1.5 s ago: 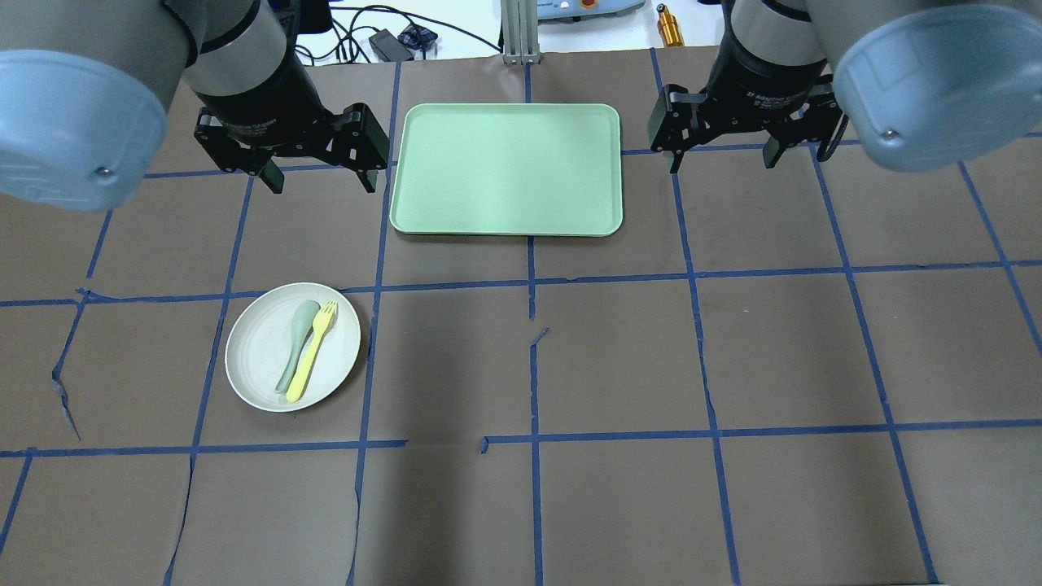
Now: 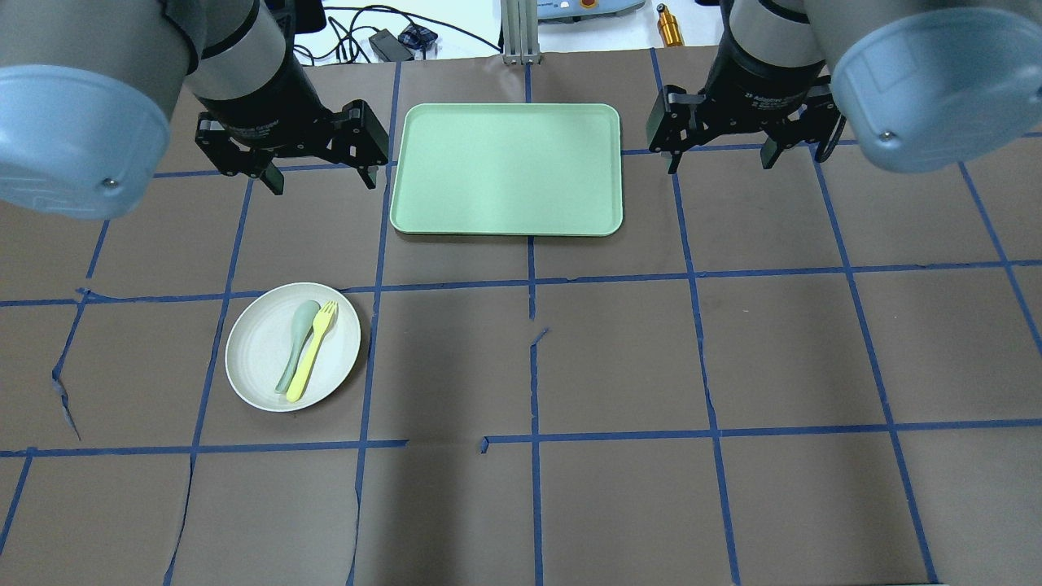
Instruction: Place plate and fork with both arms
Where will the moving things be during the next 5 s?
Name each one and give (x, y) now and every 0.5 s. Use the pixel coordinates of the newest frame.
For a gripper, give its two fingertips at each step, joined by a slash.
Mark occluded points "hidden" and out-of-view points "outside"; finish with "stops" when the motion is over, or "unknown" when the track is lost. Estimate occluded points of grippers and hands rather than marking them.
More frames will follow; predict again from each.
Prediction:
white round plate: (293, 347) (293, 347) (293, 347) (293, 347) (293, 347) (299, 337) (318, 302) (338, 268) (382, 237) (433, 207) (484, 177)
yellow plastic fork: (313, 350) (313, 350) (313, 350) (313, 350) (313, 350) (318, 340) (337, 307) (356, 274) (398, 243) (447, 213) (496, 183)
pale green spoon: (298, 343) (298, 343) (298, 343) (298, 343) (298, 343) (303, 334) (321, 302) (340, 270) (382, 241) (431, 212) (479, 183)
robot's left gripper: (284, 187)/(368, 180) (283, 188)/(367, 180) (250, 212)/(329, 206) (187, 278)/(251, 277) (213, 336)/(265, 336) (223, 352)/(258, 352) (235, 352)/(240, 351) (269, 281)/(272, 281) (351, 204)/(353, 203) (419, 171)/(421, 170) (437, 173)/(440, 172)

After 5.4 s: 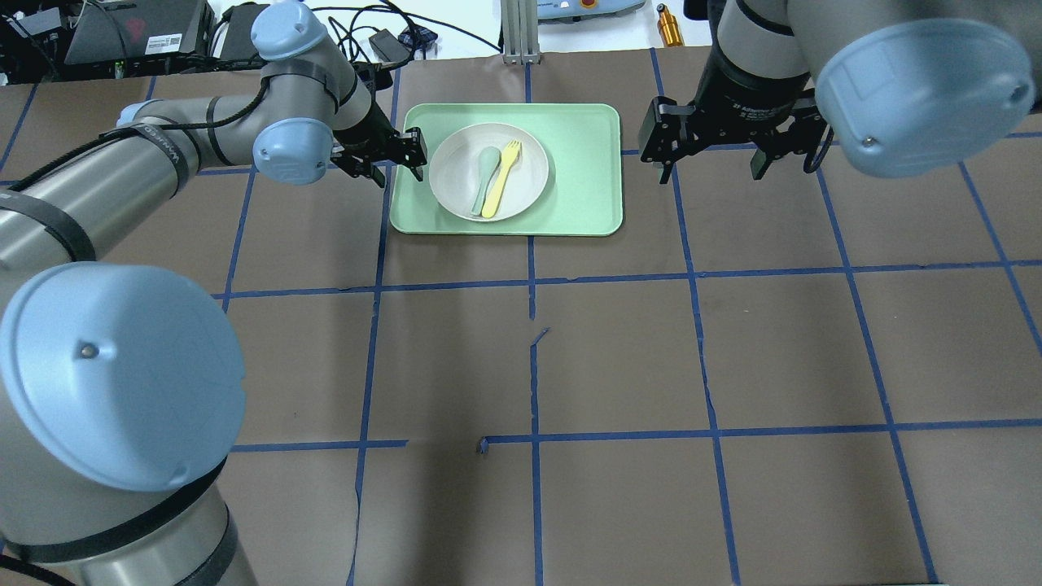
robot's left gripper: (386, 182)/(417, 176) (294, 160)/(356, 153) (239, 168)/(318, 158) (248, 216)/(332, 208) (254, 244)/(337, 237) stops
robot's right gripper: (666, 176)/(751, 173) (666, 176)/(751, 173) (664, 175)/(749, 172) (602, 158)/(681, 154) (512, 124)/(578, 127) (491, 143)/(547, 149) (487, 169)/(531, 177) (486, 182)/(523, 189) (492, 189)/(519, 194) (496, 193)/(516, 196) (500, 186)/(512, 188)

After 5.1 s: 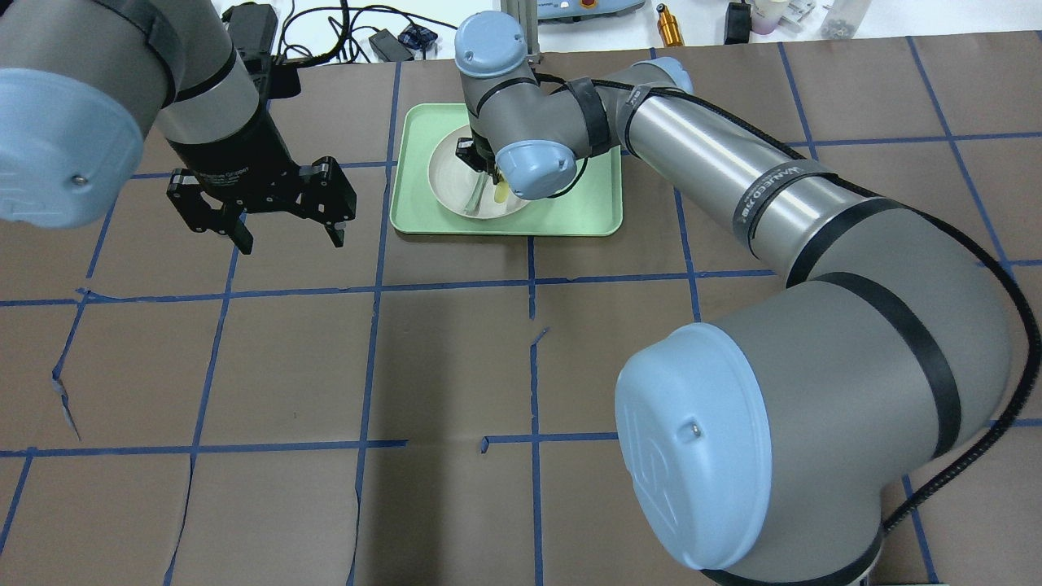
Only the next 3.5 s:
yellow plastic fork: (503, 163) (552, 164) (578, 179) (579, 183) stops
robot's left gripper: (253, 247)/(337, 240) (254, 247)/(337, 240) (255, 248)/(337, 240) (254, 248)/(338, 240) (253, 247)/(336, 239) (251, 241)/(334, 234) (253, 235)/(337, 227) (270, 202)/(352, 196)
robot's right gripper: (502, 180)/(514, 182) (554, 179)/(567, 179) (573, 196)/(586, 195) (569, 189)/(612, 187) (629, 154)/(697, 154) (688, 166)/(773, 161) (695, 162)/(785, 157) (693, 164)/(782, 158)

